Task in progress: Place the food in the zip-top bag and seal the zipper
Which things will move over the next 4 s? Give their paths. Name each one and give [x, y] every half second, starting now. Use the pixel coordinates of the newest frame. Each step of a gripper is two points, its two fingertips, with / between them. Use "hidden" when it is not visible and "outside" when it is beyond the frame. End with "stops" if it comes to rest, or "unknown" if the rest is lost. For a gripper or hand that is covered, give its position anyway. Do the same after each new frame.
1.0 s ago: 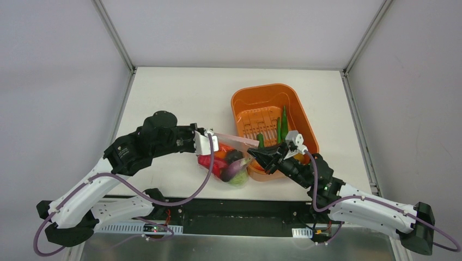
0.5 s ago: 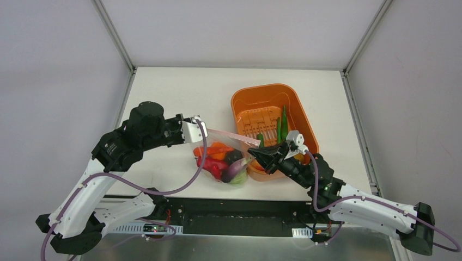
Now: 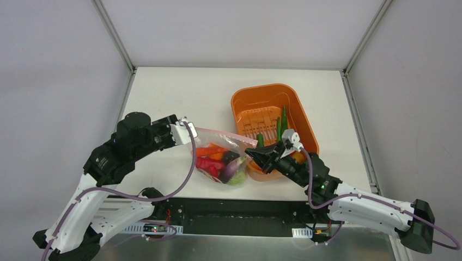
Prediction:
clear zip-top bag of toy food: [220, 155] [212, 152] [200, 154] [206, 146] [212, 138] stops
orange plastic basket with vegetables: [274, 131] [274, 131] [274, 131] [274, 131] [275, 131] [287, 130] stops
robot's left gripper: [178, 121]/[182, 130] [157, 117]/[179, 139] [169, 130]/[188, 150] [182, 134]/[198, 153] [185, 138]/[203, 151] [175, 140]/[196, 142] [161, 149]/[182, 143] [147, 152]/[169, 144] [146, 151]/[168, 143]
robot's right gripper: [245, 150]/[245, 150] [220, 137]/[220, 137] [203, 142]/[203, 142] [204, 106]/[219, 101] [205, 134]/[220, 127] [227, 135]/[246, 129] [251, 132]/[270, 128] [280, 125]/[301, 127] [292, 125]/[313, 131]

